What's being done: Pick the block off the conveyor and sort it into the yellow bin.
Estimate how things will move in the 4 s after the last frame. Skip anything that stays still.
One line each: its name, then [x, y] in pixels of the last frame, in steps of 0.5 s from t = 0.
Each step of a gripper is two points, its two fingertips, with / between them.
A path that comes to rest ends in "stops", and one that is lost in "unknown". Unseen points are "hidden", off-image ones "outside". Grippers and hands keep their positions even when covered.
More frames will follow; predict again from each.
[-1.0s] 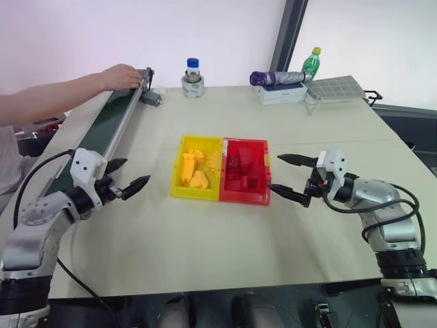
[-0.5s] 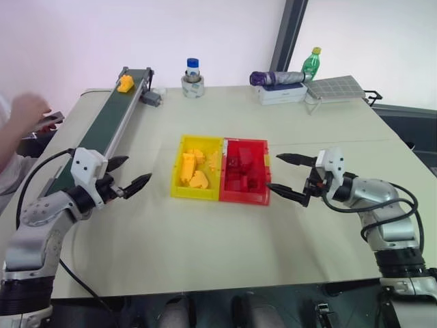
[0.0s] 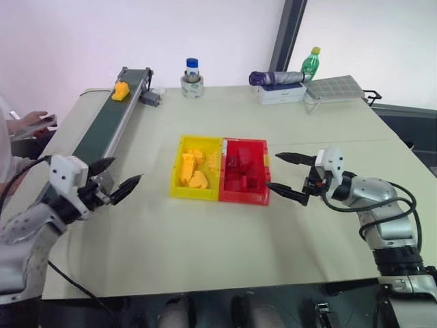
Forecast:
yellow toy block: [121, 91] [119, 99] [111, 109] [107, 118] [96, 131] [87, 144] [104, 141] [179, 134] [192, 162]
left gripper: [115, 158]/[143, 174] [37, 178]/[74, 181] [38, 178]/[74, 180] [38, 169]/[72, 170] [65, 127]/[94, 131] [75, 137]/[100, 140] [105, 131]/[114, 134] [181, 118]/[193, 125] [196, 135]/[210, 141]
right gripper: [274, 155]/[266, 184] [272, 156]/[262, 184] [271, 156]/[262, 184] [271, 155]/[262, 183] [268, 155]/[258, 183] [270, 159]/[259, 187] [271, 157]/[261, 185] [273, 149]/[261, 176] [274, 145]/[263, 172]

